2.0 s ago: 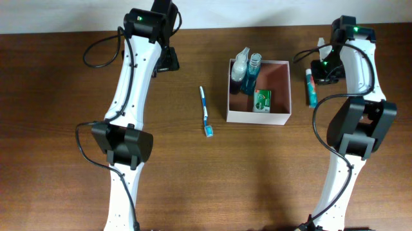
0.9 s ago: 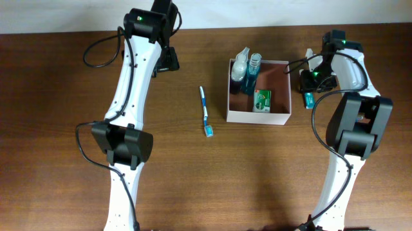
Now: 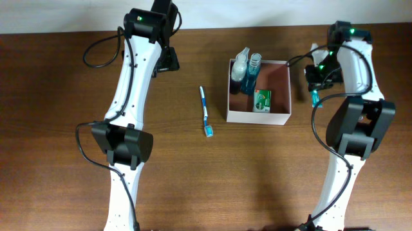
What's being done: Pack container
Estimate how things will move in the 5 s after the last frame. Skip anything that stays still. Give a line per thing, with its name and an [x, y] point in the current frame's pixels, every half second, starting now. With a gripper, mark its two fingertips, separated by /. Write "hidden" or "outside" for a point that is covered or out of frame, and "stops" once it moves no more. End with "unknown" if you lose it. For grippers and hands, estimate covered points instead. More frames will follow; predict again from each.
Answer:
toothpaste tube: [312, 88] [303, 77] [278, 99] stops
robot's right gripper: [310, 90]/[312, 90] [298, 79]/[301, 79] [281, 79]/[284, 80] [296, 77]/[308, 80] [352, 103]/[367, 108] [360, 129]/[376, 136] [354, 122]/[382, 132] [356, 115]/[388, 121] [355, 116]/[386, 116] [344, 131]/[373, 130] [343, 135]/[371, 133]

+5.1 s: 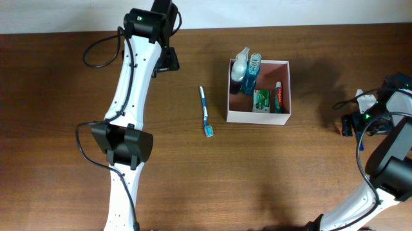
blue razor: [357, 133] [357, 133] [357, 133] [358, 133] [358, 133] [359, 125] [350, 102] [298, 79] [276, 92] [274, 94] [273, 96]
robot's right gripper: [343, 134]/[373, 133] [343, 136]/[371, 134] [343, 135]/[370, 133] [342, 135]/[370, 136] [353, 135]/[359, 135] [355, 136]/[356, 136] [350, 97]/[350, 97] [290, 74]/[290, 74] [278, 73]/[283, 74] [303, 72]/[322, 77] [360, 82]/[386, 99]

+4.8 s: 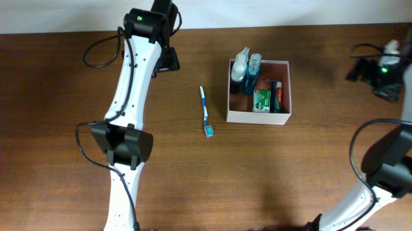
blue and white toothbrush: [205, 112] [205, 112] [205, 112] [205, 112] [205, 112] [203, 112] [197, 115] [198, 102] [209, 62] [244, 56] [262, 77]
robot's left gripper: [135, 73]/[166, 69] [159, 79]/[188, 71] [179, 98]/[207, 92] [185, 106]/[213, 102] [183, 109]/[209, 105] [184, 110]/[207, 107] [193, 109]/[197, 108] [194, 101]/[194, 101] [199, 29]/[200, 29] [265, 34]/[265, 34] [271, 57]/[274, 58]
robot's right gripper: [349, 79]/[375, 94] [366, 84]/[392, 101] stops

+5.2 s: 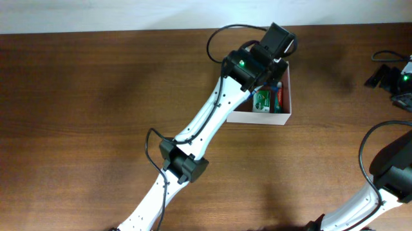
robot's left gripper: [270, 64]/[273, 65] [261, 60]/[283, 72] [184, 36]/[226, 52] [128, 47]/[182, 63] [128, 58]/[177, 81] [125, 66]/[170, 80] [116, 96]/[155, 104] [102, 130]/[142, 135] [99, 137]/[138, 140] [107, 141]/[143, 144] [111, 146]/[145, 148]

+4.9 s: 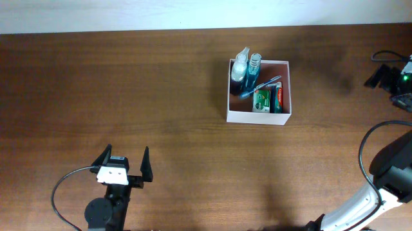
robot's right gripper: [366, 84]/[392, 101] [366, 84]/[392, 101] [366, 84]/[392, 101] [367, 81]/[393, 99] [388, 53]/outside [349, 109]/[404, 107] [316, 146]/[366, 136] [292, 141]/[332, 129] [282, 143]/[318, 131] [278, 143]/[313, 131] [275, 148]/[307, 137]

